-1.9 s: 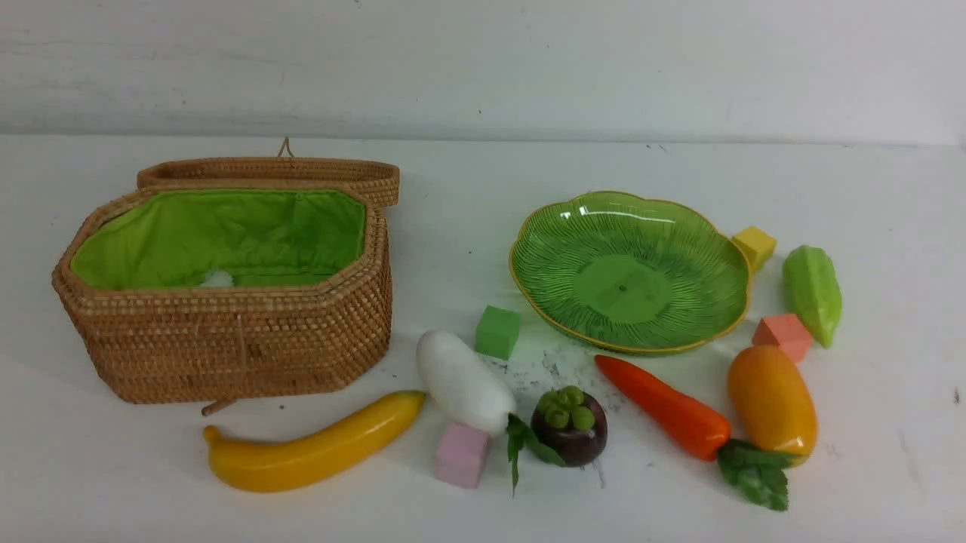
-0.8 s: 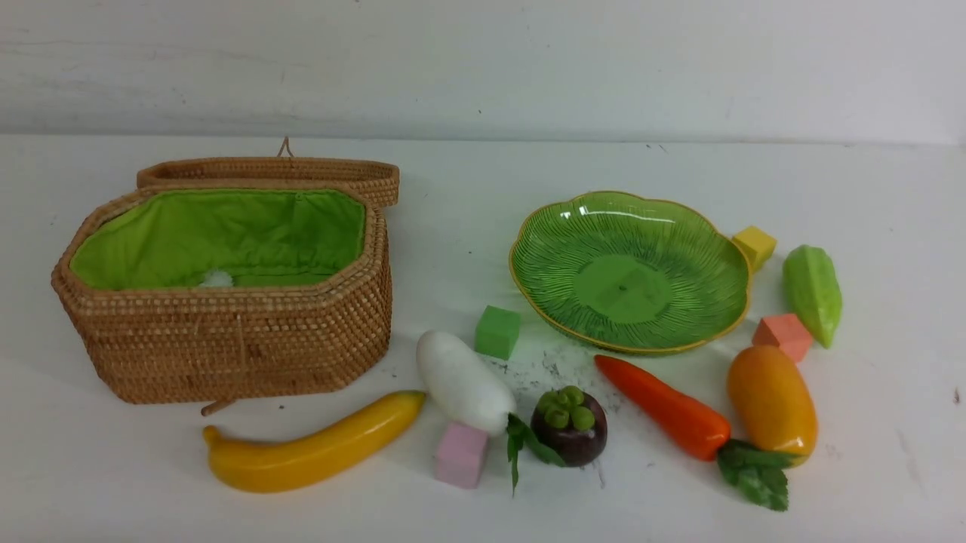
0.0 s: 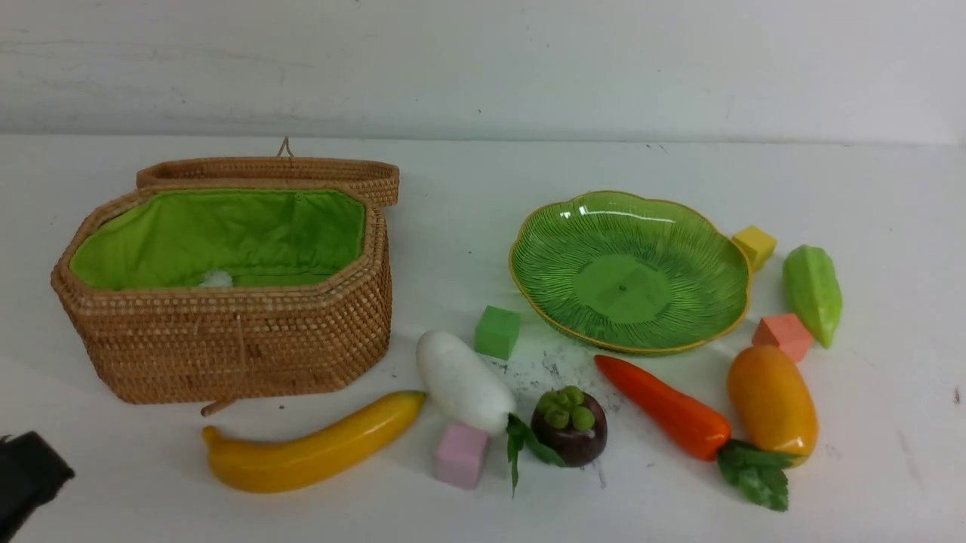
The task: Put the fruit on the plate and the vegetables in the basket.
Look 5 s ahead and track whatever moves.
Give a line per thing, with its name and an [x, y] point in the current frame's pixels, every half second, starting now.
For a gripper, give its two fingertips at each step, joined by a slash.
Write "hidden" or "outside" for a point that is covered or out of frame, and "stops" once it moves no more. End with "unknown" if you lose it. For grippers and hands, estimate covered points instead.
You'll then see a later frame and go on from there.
yellow banana: [312, 451] [312, 451] [312, 451] [312, 451] [312, 451] [307, 452] [286, 457] [539, 296] [622, 249] [640, 270] [655, 300]
robot's left gripper: [40, 457]/[40, 457] [174, 445]/[174, 445] [232, 494]/[232, 494] [284, 500]/[284, 500] [315, 435]/[332, 475] [320, 443]/[333, 490] [292, 471]/[303, 507] [522, 298]/[548, 333] [630, 249]/[654, 271] [624, 245]/[669, 276] [614, 150]/[627, 154]

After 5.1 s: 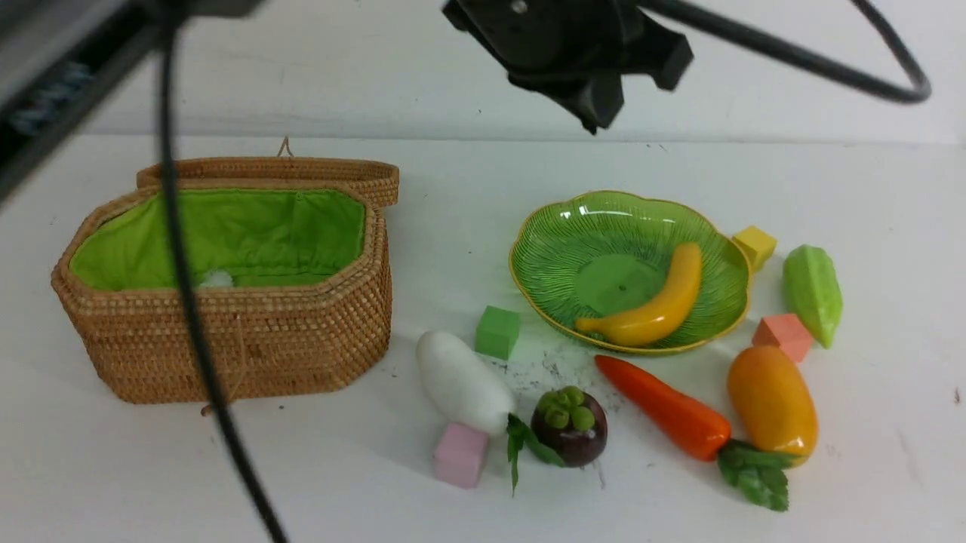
white radish with green leaves: [472, 394] [472, 394] [476, 394] [476, 395] [474, 381] [395, 281] [208, 200] [207, 242] [239, 283] stops
green cube: [497, 332] hidden hidden hidden hidden [516, 330] stops
robot's left gripper: [600, 113]/[600, 113] [492, 421]/[497, 422] [446, 362]/[521, 371] [448, 378]/[513, 389] [448, 378]/[509, 386] [431, 247]/[499, 284] [201, 150]/[233, 211] [213, 150]/[250, 216] [238, 140]/[242, 142] [217, 398]/[217, 398] [155, 403]/[155, 403]
robot's right gripper: outside outside outside outside outside outside outside outside [891, 319]/[915, 294] [663, 407]/[688, 394] [551, 410]/[602, 377]

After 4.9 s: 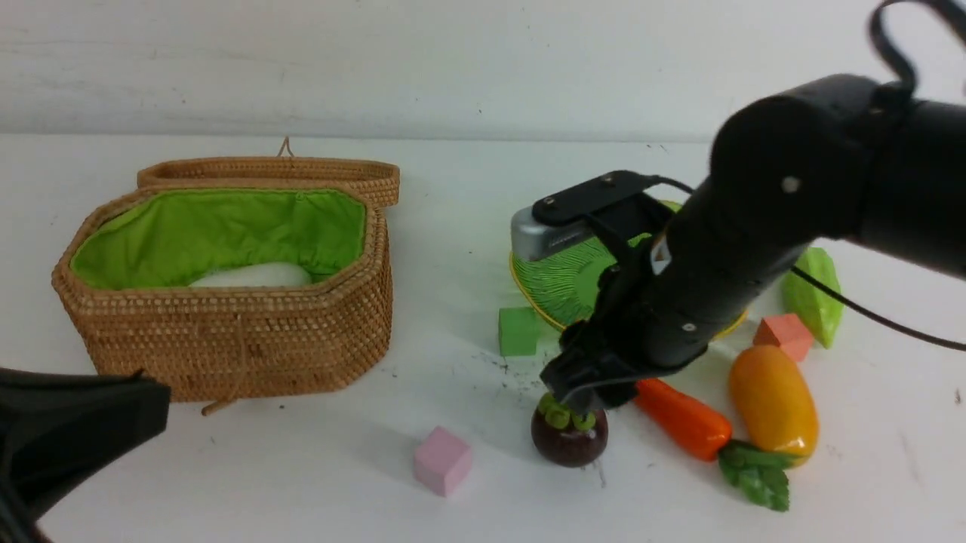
dark purple mangosteen: [569, 427] [571, 427] [576, 415] [594, 356] [612, 297] [625, 269] [635, 262] [645, 255] stops
orange carrot with green leaves: [693, 425] [693, 425] [693, 425] [693, 425] [693, 425] [694, 425] [696, 423] [697, 422] [482, 283] [267, 144] hidden
robot's left gripper: [160, 405]/[160, 405] [156, 423]/[156, 423] [155, 439]/[155, 439] [161, 353]/[161, 353] [180, 377]/[180, 377] [184, 408]/[184, 408] [211, 455]/[212, 456] [213, 482]/[213, 483] [211, 486]/[212, 487] [50, 362]/[52, 362] outside
robot's right gripper: [571, 401]/[610, 376] [533, 445]/[593, 403] [536, 460]/[588, 424] [556, 223]/[616, 202] [554, 236]/[617, 225] [669, 224]/[708, 212] [714, 406]/[749, 386] [662, 443]/[704, 414] [659, 510]/[689, 486] [259, 193]/[293, 148] [208, 218]/[252, 147]

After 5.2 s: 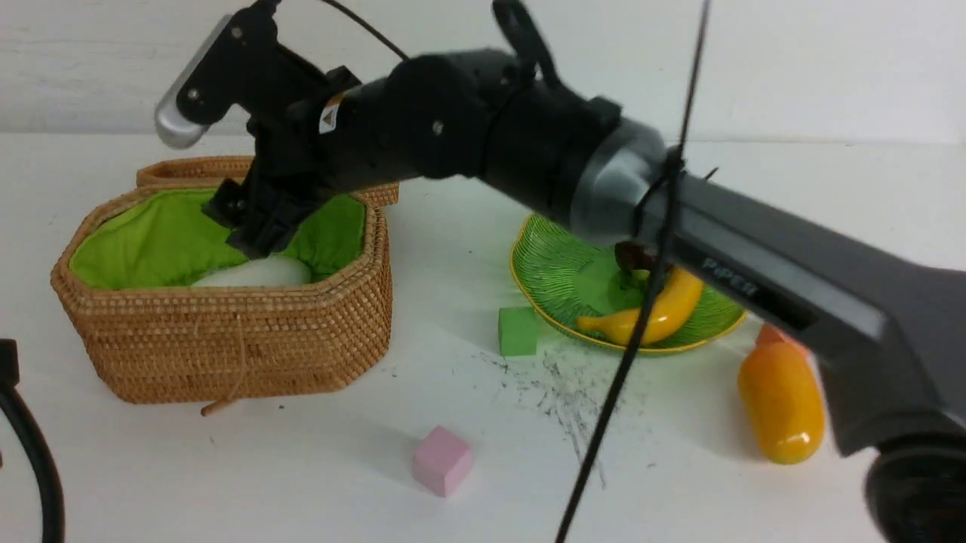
orange-yellow mango: [782, 401] [782, 401] [782, 401] [774, 399] [734, 369] [631, 254] [589, 232] [580, 246] stops
light green ridged gourd: hidden [812, 294] [812, 294] [812, 294] hidden [812, 294] [812, 294] [812, 294] [815, 292] [718, 217] [434, 106]
robot's left gripper: outside/[2, 359] [205, 429]/[208, 431] [241, 445]/[243, 449] [241, 483]/[244, 488] [238, 488]/[242, 494] [235, 435]/[240, 441] [230, 388]/[235, 394] [228, 380]/[234, 387] [232, 381]/[239, 388] [185, 358]/[192, 365] outside
robot's right gripper: [218, 204]/[262, 132] [568, 105]/[569, 104] [811, 368]/[856, 372] [731, 405]/[799, 413] [721, 424]/[787, 430] [575, 221]/[632, 217] [652, 195]/[705, 186] [814, 285]/[861, 292] [774, 302]/[829, 312] [792, 225]/[841, 231] [311, 118]/[358, 88]

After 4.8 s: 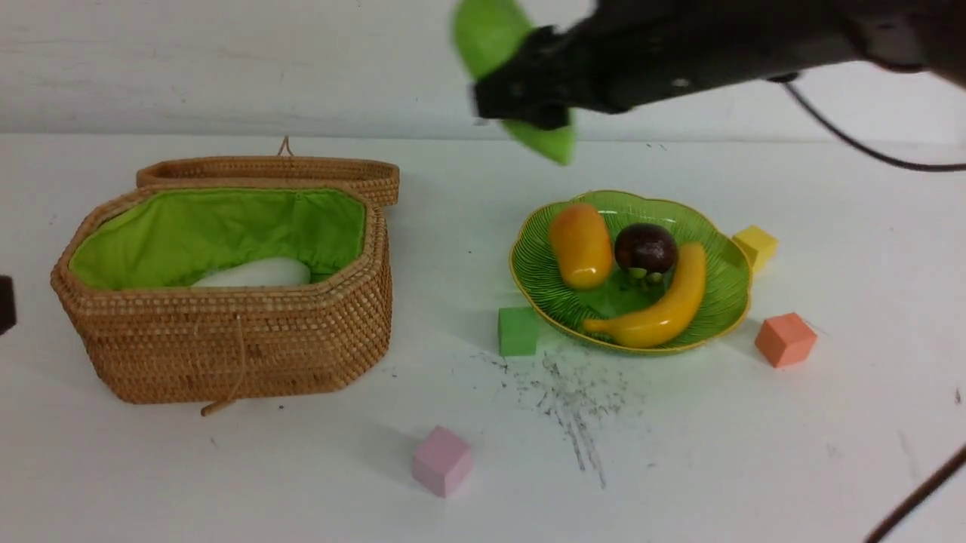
light green ridged gourd: [513, 75] [276, 167] [272, 276] stops
robot's left gripper: outside/[2, 300] outside [12, 364]/[22, 366] outside outside outside outside outside outside outside outside
robot's right gripper: [465, 101]/[510, 85] [240, 175]/[299, 132] [271, 180]/[316, 133] [512, 223]/[547, 187] [794, 445]/[812, 435] [826, 468]/[844, 460] [939, 428]/[939, 428] outside stops

